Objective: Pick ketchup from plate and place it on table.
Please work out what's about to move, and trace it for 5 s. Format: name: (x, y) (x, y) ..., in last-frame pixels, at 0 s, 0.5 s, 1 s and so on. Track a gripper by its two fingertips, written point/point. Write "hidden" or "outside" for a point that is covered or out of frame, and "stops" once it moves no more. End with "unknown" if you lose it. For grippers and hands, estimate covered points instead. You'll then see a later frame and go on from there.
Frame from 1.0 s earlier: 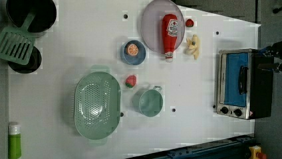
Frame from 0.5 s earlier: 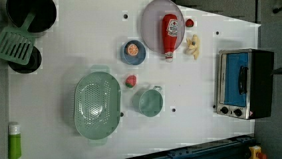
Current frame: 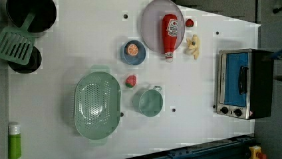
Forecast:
red ketchup bottle: (170, 35) (170, 35) (169, 35) (169, 34) (169, 33) (171, 29) (173, 32) (194, 33) (250, 39) (234, 67) (206, 78)
black two-finger robot gripper: (271, 56)/(274, 78) (216, 52)/(230, 67) (198, 46)/(208, 57) (179, 41)/(185, 46) (164, 36)/(167, 37) (165, 33)/(168, 34) (168, 35)/(172, 36) (190, 34)/(194, 37) (245, 40)/(250, 43) (229, 68)/(235, 70) (202, 78)/(206, 80)

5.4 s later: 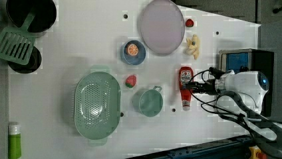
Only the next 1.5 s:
black two-finger robot gripper: (182, 86)/(186, 88) (191, 83)/(204, 89) (238, 75)/(251, 84) (270, 69)/(281, 80)

